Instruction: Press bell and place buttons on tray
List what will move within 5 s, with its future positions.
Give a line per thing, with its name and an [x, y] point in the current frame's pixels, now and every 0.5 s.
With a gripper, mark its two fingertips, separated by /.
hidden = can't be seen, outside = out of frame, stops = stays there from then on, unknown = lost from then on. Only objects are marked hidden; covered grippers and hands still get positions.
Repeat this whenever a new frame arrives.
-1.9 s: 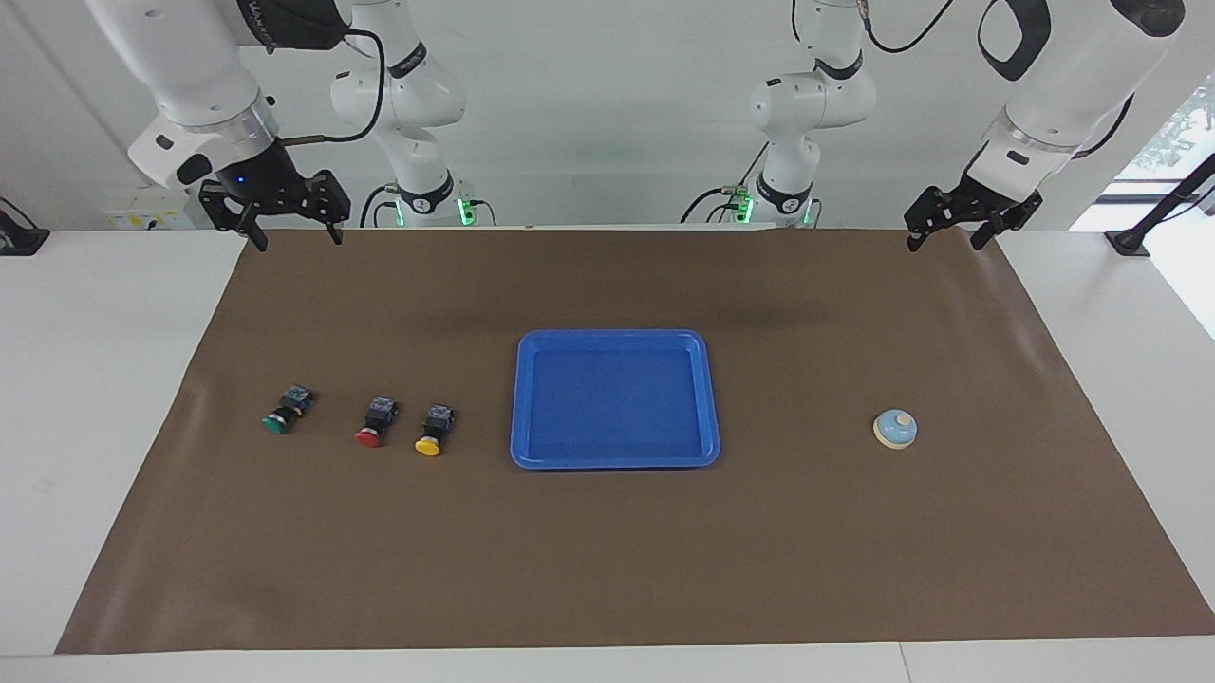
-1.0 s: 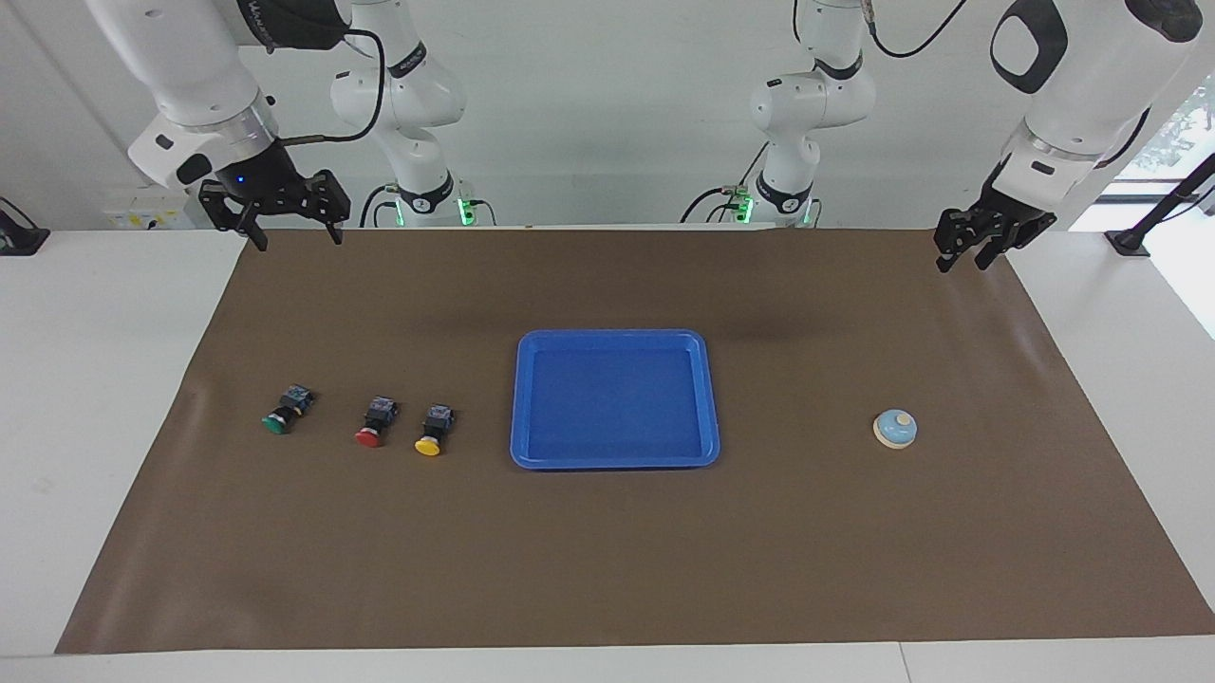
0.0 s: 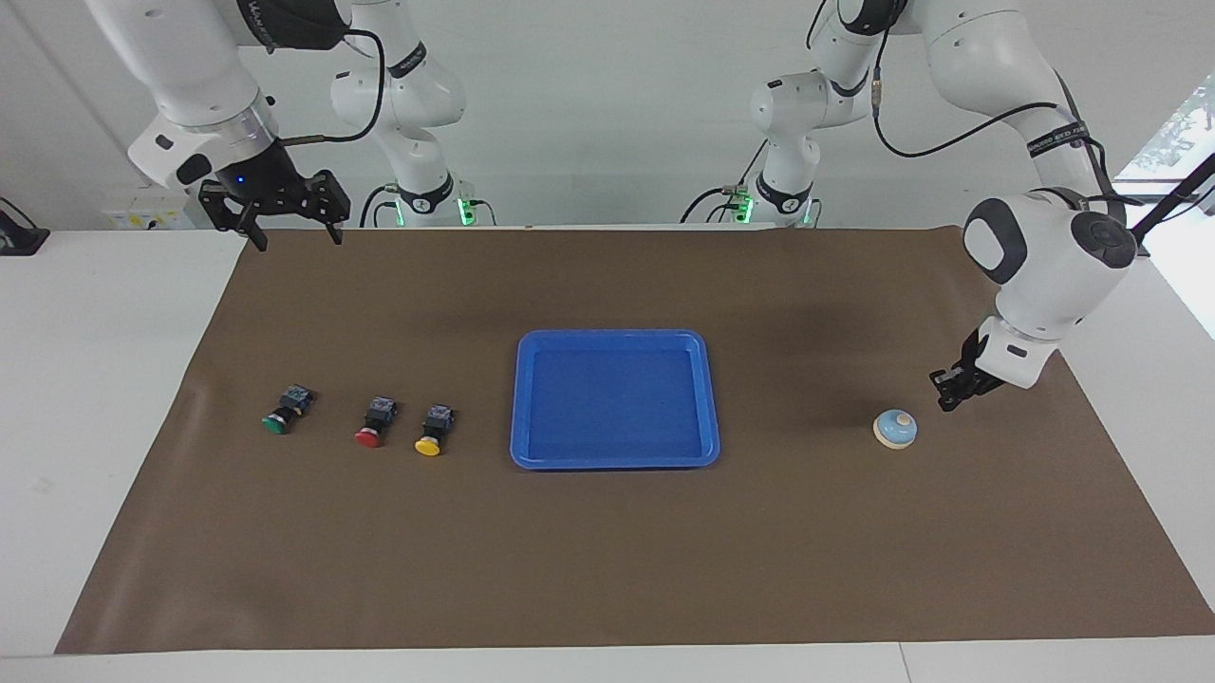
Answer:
robot's left gripper: [953, 405]/[953, 405] [917, 423]/[917, 423] [916, 427]/[916, 427] [962, 388]/[963, 388] [967, 307]/[1009, 296] [960, 264]/[1015, 250] [949, 262]/[1004, 249] stops
robot's right gripper: [265, 244]/[336, 238] [265, 244]/[336, 238] [265, 244]/[336, 238] [265, 244]/[336, 238] [265, 244]/[336, 238] [265, 244]/[335, 238] [262, 243]/[332, 237] [273, 250]/[342, 246] [343, 295]/[405, 296] [390, 364]/[445, 369] [401, 388]/[453, 394]

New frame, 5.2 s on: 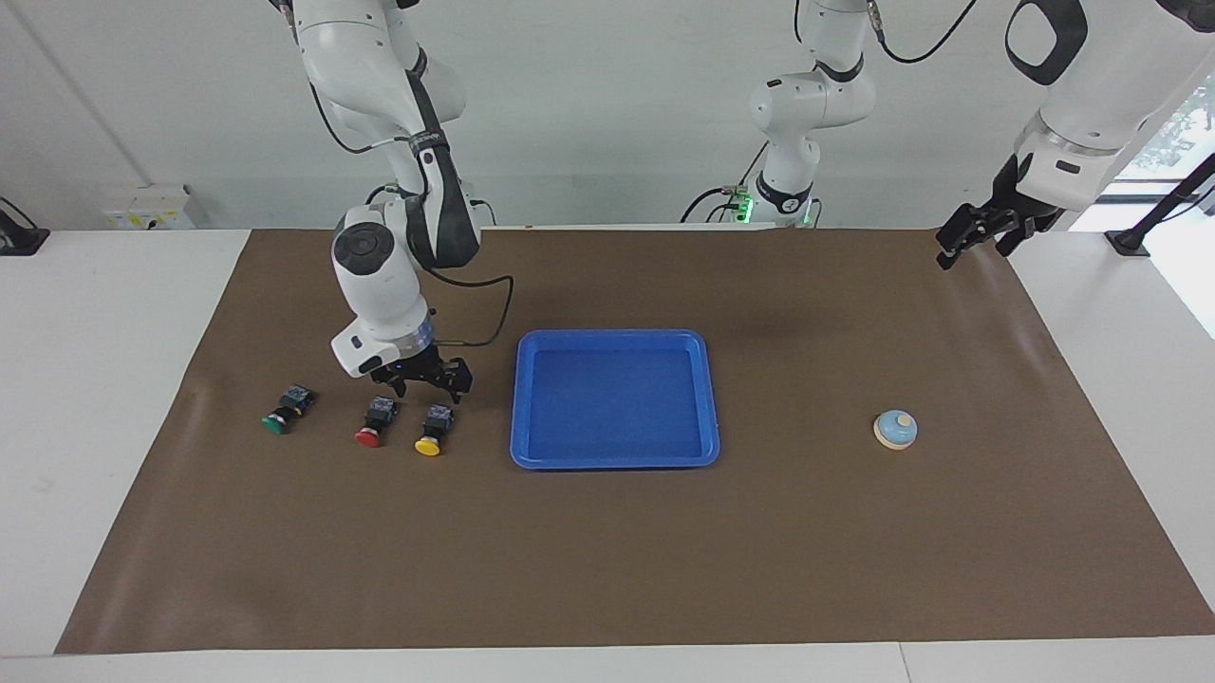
yellow push button: [433, 431] [433, 431] [433, 431] [430, 431] [449, 421] [501, 399] [543, 391] stops
robot's right gripper: [404, 394]/[455, 400] [409, 407]/[459, 414] [410, 413]/[458, 422] [418, 418]/[449, 424] [424, 420]/[446, 424] [479, 390]/[503, 394] [532, 379]/[555, 382] [537, 394]/[559, 396] [538, 391]/[566, 394] [512, 365]/[563, 375] [428, 357]/[479, 375]

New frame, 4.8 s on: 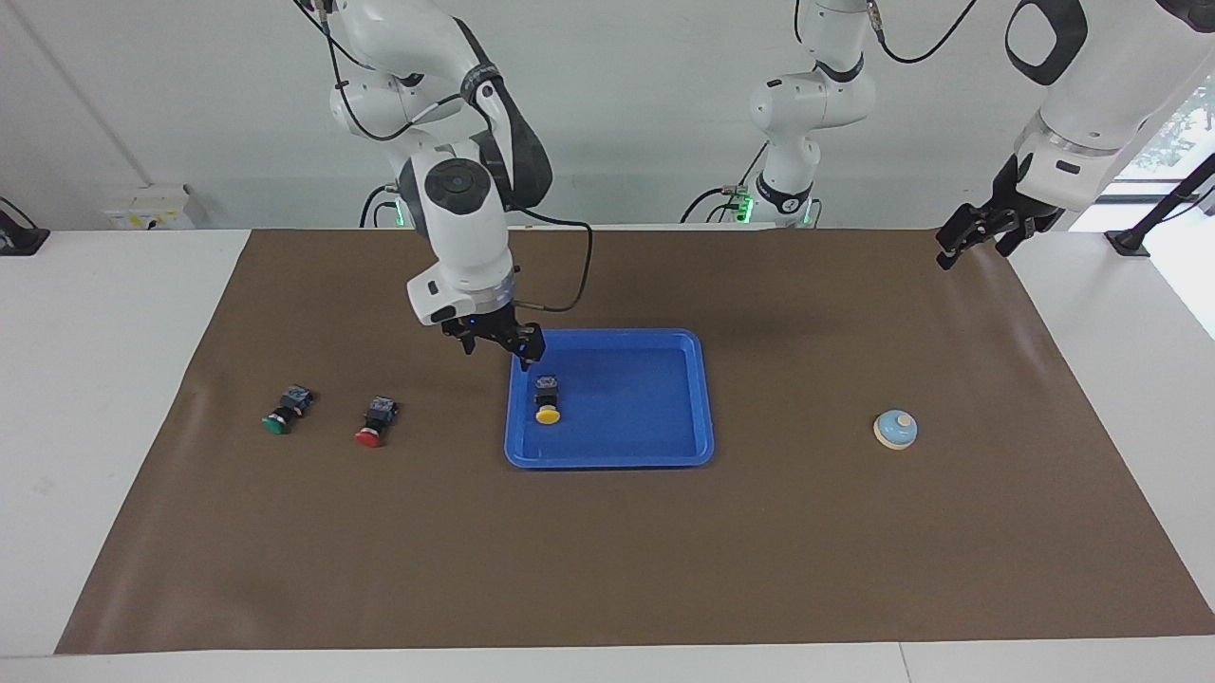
red push button: [376, 421] [376, 421] [376, 421] [376, 421] [378, 422] [387, 419] [467, 392] [557, 371] [588, 386] stops
robot's right gripper: [472, 351]/[524, 367] [369, 370]/[419, 388] [348, 390]/[394, 407] [359, 408]/[404, 424] [372, 418]/[396, 426] [379, 416]/[400, 422] [455, 386]/[478, 391] [554, 362]/[578, 364] [582, 385]/[604, 387] [575, 391]/[601, 394] [547, 374]/[596, 385]

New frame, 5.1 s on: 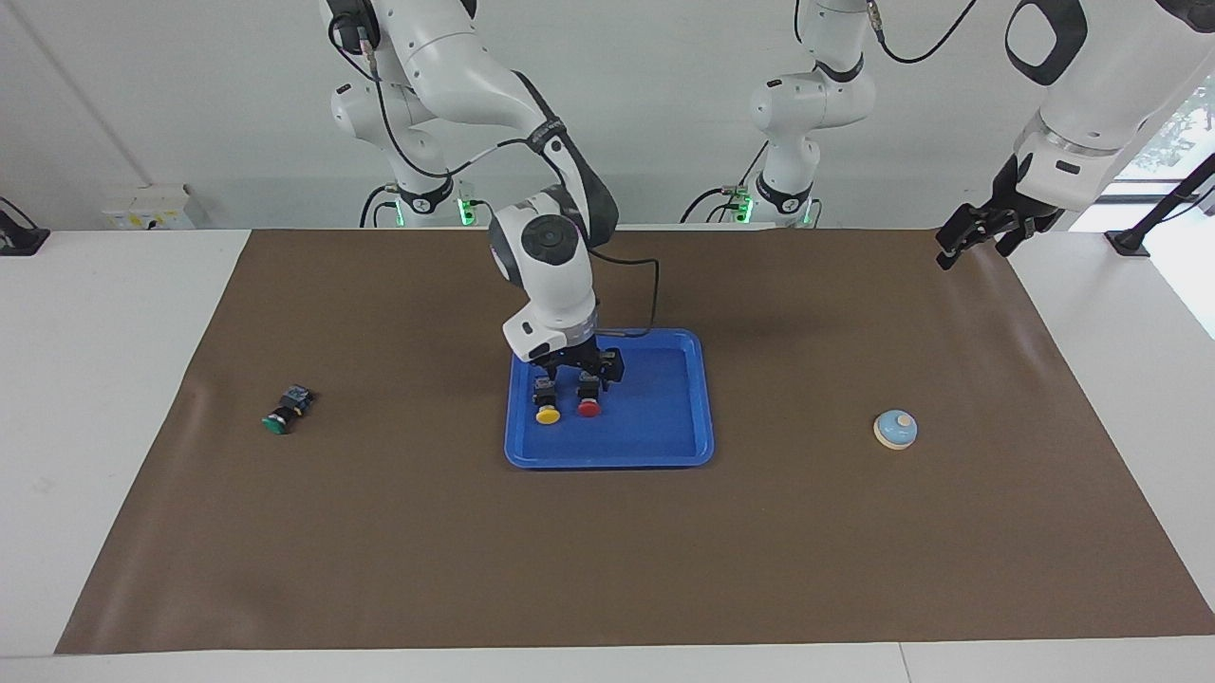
green push button: [287, 410] [287, 410] [287, 410] [287, 410] [288, 410] [291, 410] [295, 403] [375, 394] [506, 371] [596, 356] [629, 377]
robot's right gripper: [531, 368]/[581, 380] [389, 354]/[442, 368] [286, 363]/[335, 380] [265, 382]/[312, 399] [275, 401]/[319, 419] [287, 409]/[307, 417] [293, 399]/[313, 407] [367, 388]/[389, 395] [503, 368]/[526, 372] [608, 354]/[631, 355] [626, 382]/[648, 380]

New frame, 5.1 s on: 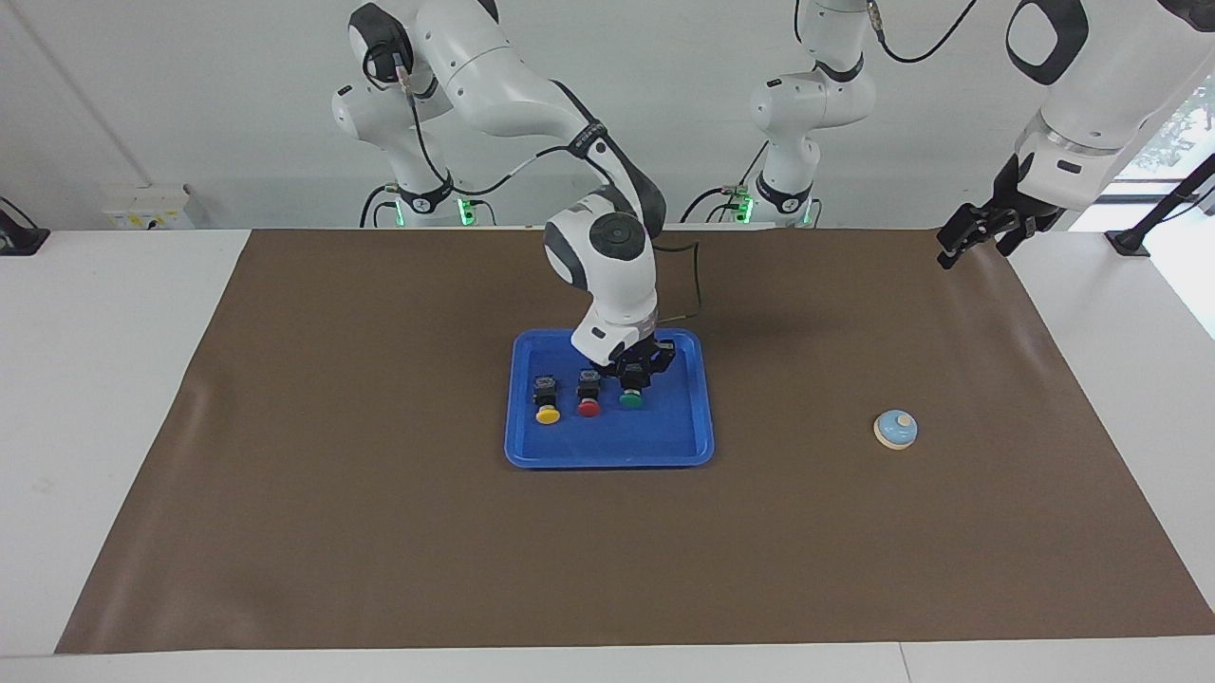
robot's left gripper: [951, 261]/[1006, 248] [951, 261]/[1006, 248] [951, 261]/[1006, 248] [951, 261]/[1006, 248] [951, 261]/[1006, 248] [951, 261]/[1006, 248] [951, 261]/[1006, 248] [949, 262]/[1004, 248] [962, 311]/[973, 308] [942, 392]/[942, 392] [931, 411]/[932, 411]
robot's right gripper: [624, 385]/[646, 383] [618, 387]/[639, 384] [604, 380]/[650, 378] [583, 357]/[636, 360] [505, 320]/[563, 327] [371, 291]/[434, 289] [293, 243]/[362, 242] [269, 234]/[339, 234] stops

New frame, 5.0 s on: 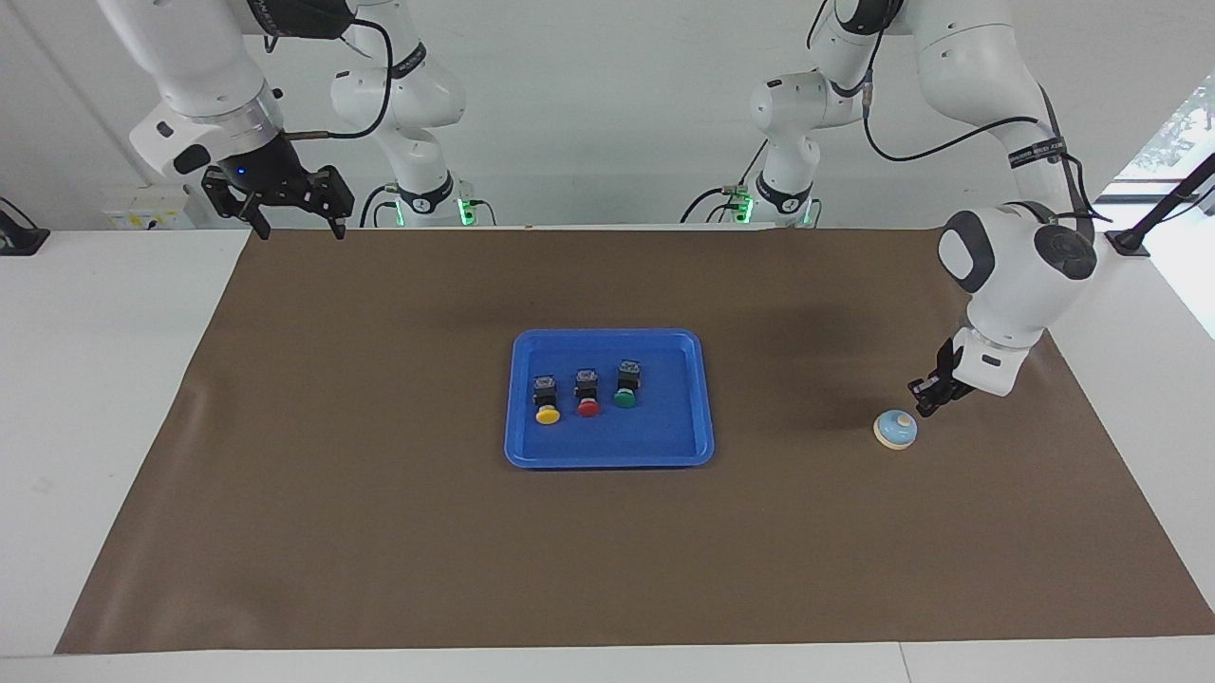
robot's left gripper: [931, 413]/[931, 413] [926, 428]/[926, 428] [925, 428]/[925, 428] [916, 424]/[916, 424] [913, 422]/[914, 422] [913, 423]/[914, 423] [952, 387]/[952, 387] [995, 305]/[1001, 303] [965, 271]/[1016, 260] [937, 270]/[993, 260] [934, 268]/[991, 260]

